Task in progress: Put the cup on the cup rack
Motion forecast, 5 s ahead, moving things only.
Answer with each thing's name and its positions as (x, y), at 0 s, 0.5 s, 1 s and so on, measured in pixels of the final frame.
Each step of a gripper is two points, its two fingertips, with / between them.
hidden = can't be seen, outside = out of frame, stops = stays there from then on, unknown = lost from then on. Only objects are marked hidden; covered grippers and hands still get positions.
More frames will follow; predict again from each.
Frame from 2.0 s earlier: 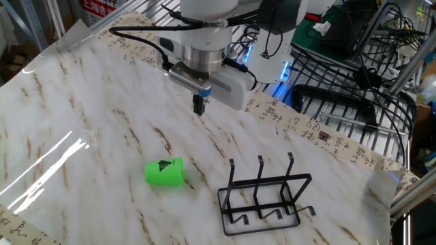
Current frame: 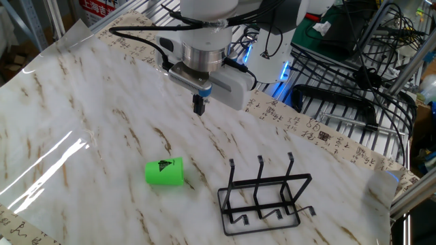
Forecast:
gripper: (199, 113)/(199, 113) (199, 113)/(199, 113) (199, 113)/(199, 113) (199, 113)/(199, 113) (199, 112)/(199, 112) (199, 112)/(199, 112) (203, 109)/(203, 109) (204, 104)/(204, 104) (204, 102)/(204, 102) stops

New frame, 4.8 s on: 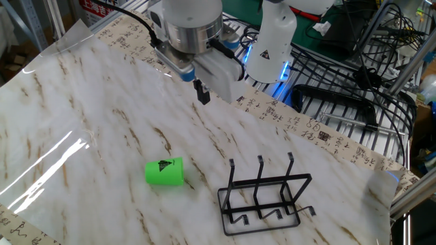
gripper: (204, 101)/(204, 101) (204, 100)/(204, 100) (205, 101)/(205, 101) (202, 103)/(202, 103) (173, 122)/(173, 122) (151, 139)/(151, 139) (144, 149)/(144, 149) (146, 155)/(146, 155) (147, 161)/(147, 161) (148, 165)/(148, 165) (149, 165)/(149, 165)

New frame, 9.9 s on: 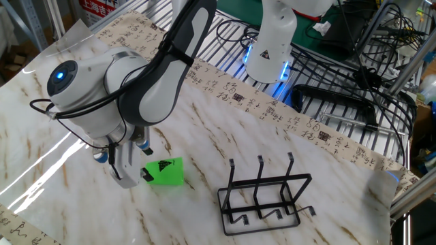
gripper: (151, 167)/(151, 167) (151, 160)/(152, 174) (152, 154)/(153, 181) (153, 155)/(154, 183) (154, 156)/(154, 183) (154, 157)/(154, 184) stops

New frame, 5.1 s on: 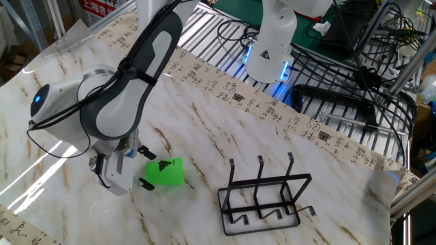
green plastic cup: (165, 171) (165, 171) (166, 171) (166, 171) (166, 171) (166, 165) (167, 156) (172, 147) (179, 142) (189, 135) (198, 129)
gripper: (154, 161)/(154, 187) (155, 160)/(154, 187) (155, 160)/(154, 187) (155, 160)/(154, 187) (155, 164)/(154, 180) (153, 158)/(153, 174) (153, 147)/(153, 164) (159, 137)/(160, 153) (168, 130)/(169, 147) (175, 123)/(178, 140) (182, 116)/(185, 132)

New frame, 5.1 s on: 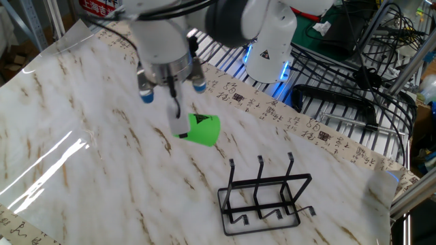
green plastic cup: (198, 129) (200, 127) (201, 125) (201, 125) (201, 124) (200, 125) (207, 114) (215, 111) (238, 112) (251, 111) (267, 111)
gripper: (182, 116)/(185, 132) (184, 115)/(187, 131) (184, 114)/(187, 130) (184, 114)/(188, 130) (183, 114)/(189, 130) (183, 113)/(187, 130) (187, 102)/(191, 119) (201, 98)/(204, 115) (221, 98)/(224, 115) (235, 97)/(239, 115) (250, 96)/(254, 113)

